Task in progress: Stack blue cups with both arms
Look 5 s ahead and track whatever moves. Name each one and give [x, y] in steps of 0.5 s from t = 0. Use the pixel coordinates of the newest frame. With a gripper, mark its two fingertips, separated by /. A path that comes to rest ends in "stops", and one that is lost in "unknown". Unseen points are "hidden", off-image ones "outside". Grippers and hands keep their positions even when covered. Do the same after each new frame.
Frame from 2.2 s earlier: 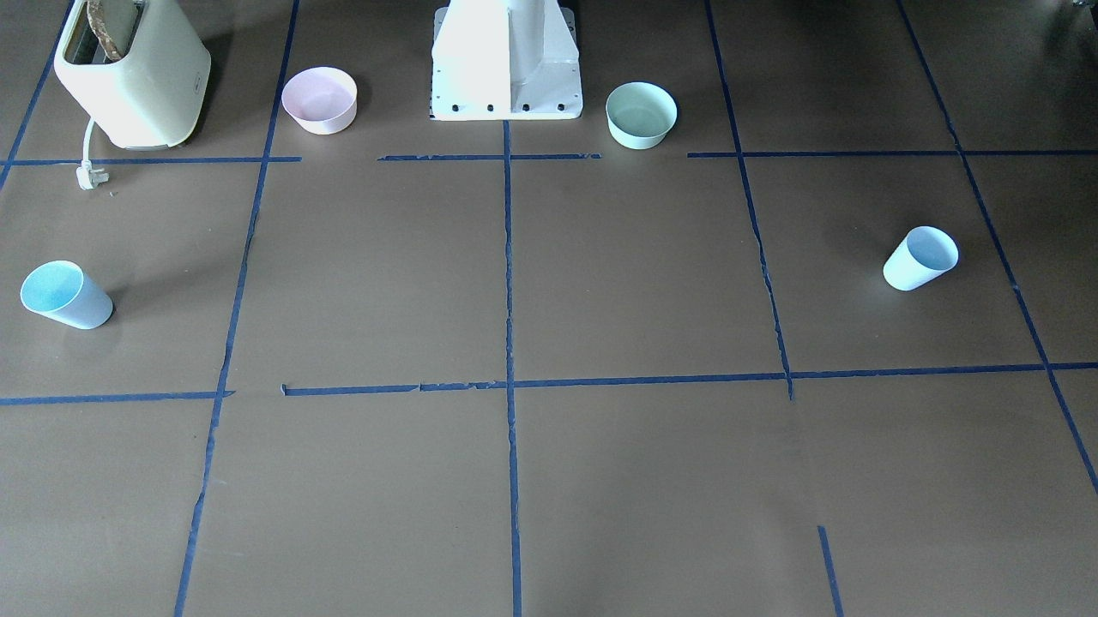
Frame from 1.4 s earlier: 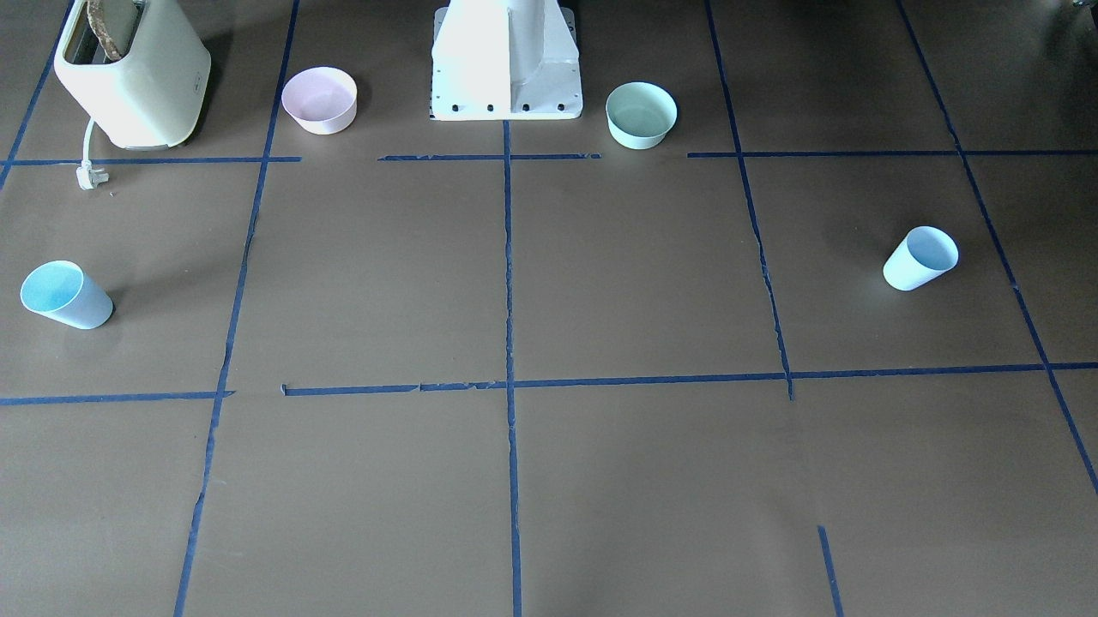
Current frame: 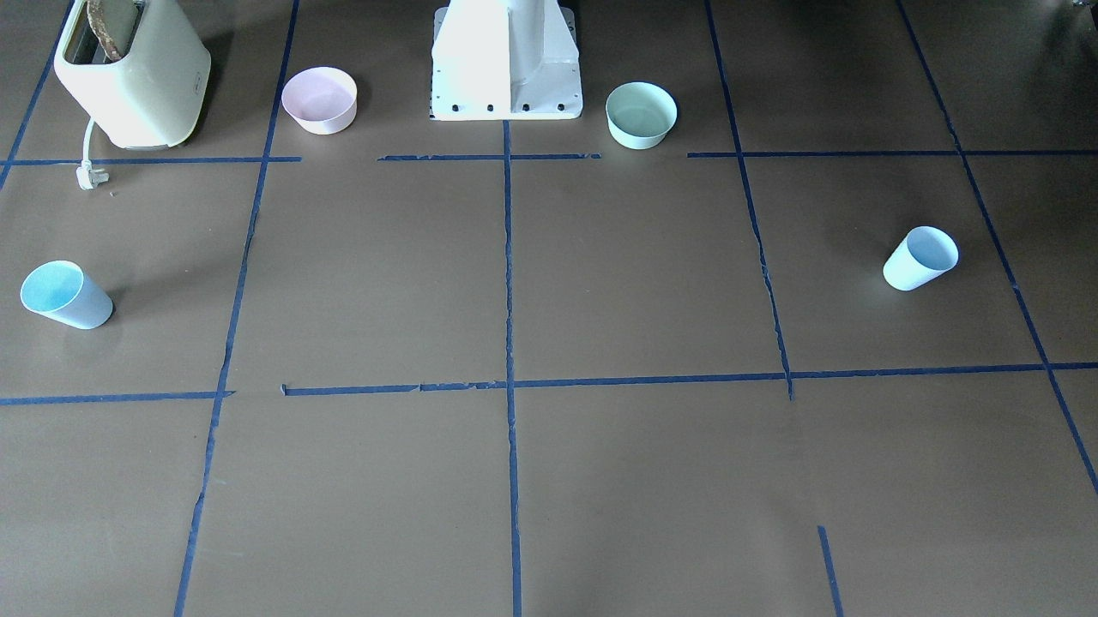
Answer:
light blue cup: [920, 259] [920, 259] [920, 259] [920, 259] [918, 258] [912, 255] [887, 256] [837, 260] [735, 262] [600, 263] [502, 264]
robot's left gripper: outside [1046, 252]/[995, 252] [996, 251]/[946, 250] [979, 252]/[930, 252] [962, 254]/[922, 253] [935, 256]/[934, 256] [913, 262]/[912, 262] [814, 258]/[812, 258] [623, 227]/[621, 227] [534, 247]/[532, 247] [522, 260]/[521, 260]

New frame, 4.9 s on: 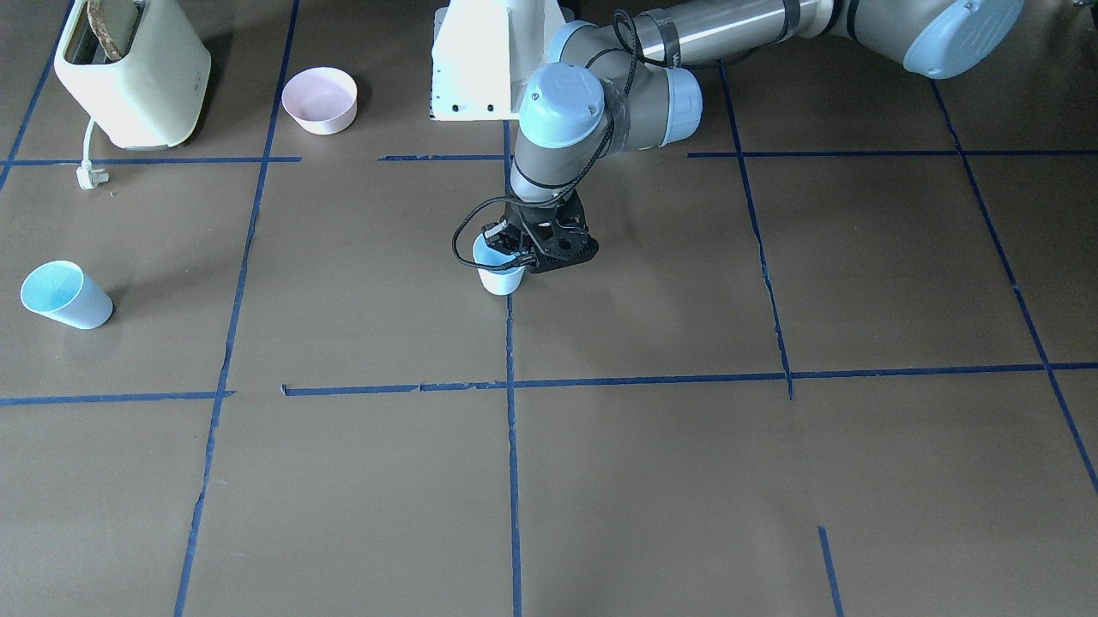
light blue cup: [499, 264] [509, 265] [518, 265] stops
robot's left gripper: [522, 259]/[520, 259] [524, 261]/[522, 261] [529, 262]/[523, 264] [554, 253]/[500, 265] [555, 253]/[500, 265] [585, 252]/[530, 266] [632, 221]/[573, 236] [715, 190]/[652, 200] [743, 182]/[679, 192] stops
robot's right gripper: outside outside outside outside outside outside outside outside [16, 280]/outside [48, 298]/outside [62, 300]/[8, 302]

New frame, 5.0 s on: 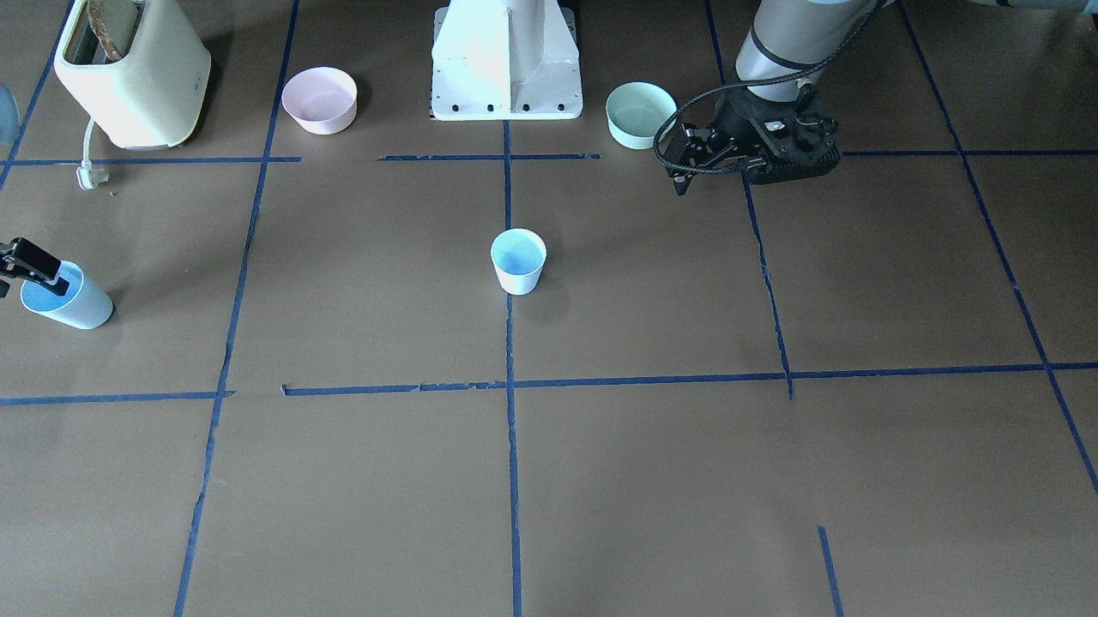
light blue cup: [67, 295] [75, 292] [83, 289] [151, 276] [279, 253] [407, 230] [460, 223] [500, 219] [515, 223] [519, 232] [519, 245]
robot's left gripper: [745, 181]/[680, 190] [745, 180]/[681, 190] [777, 179]/[711, 188] [864, 194]/[793, 195] [989, 212]/[911, 208] [1055, 226]/[975, 218] [1061, 224]/[982, 217] stops
robot's right gripper: [62, 300]/[8, 302] [52, 308]/[40, 308] [44, 304]/[42, 304] [124, 282]/[122, 282] [327, 249]/[325, 249] [410, 228]/[408, 228] [462, 222]/[460, 222] [489, 229]/[486, 229] [496, 228]/[494, 228] [503, 226]/[496, 226] [518, 224]/[480, 224]

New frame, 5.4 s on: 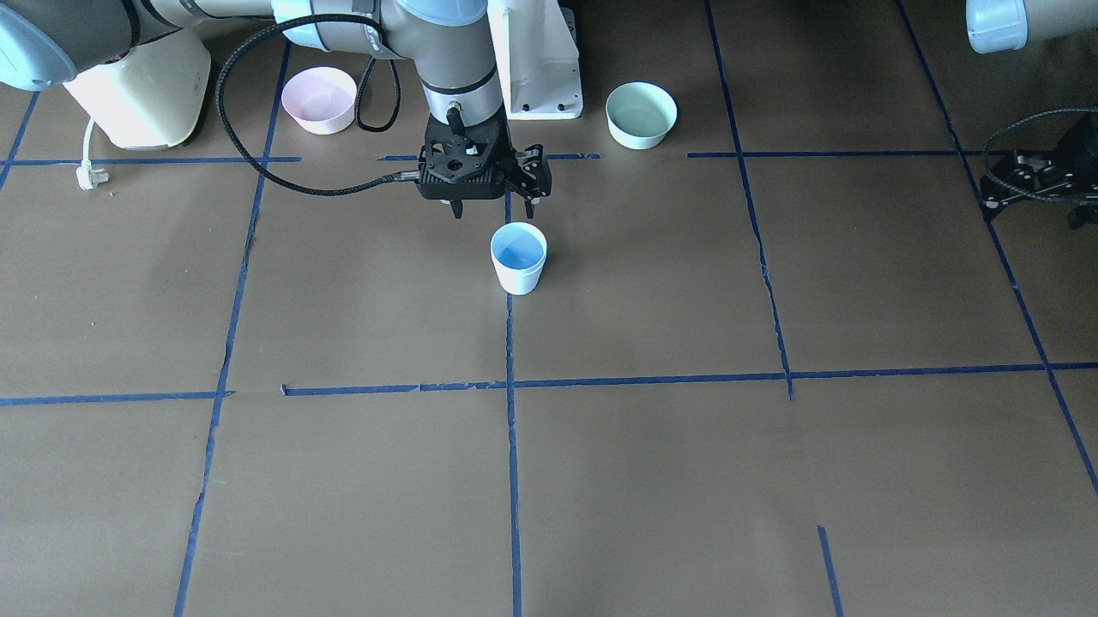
robot's left gripper: [1067, 223]/[988, 216] [1082, 222]/[1003, 216] outside/[1079, 221] outside outside outside outside outside outside stops
robot's right gripper: [531, 217]/[464, 218] [511, 219]/[442, 221] [378, 234]/[301, 241] [165, 253]/[79, 269] outside outside outside outside outside outside outside

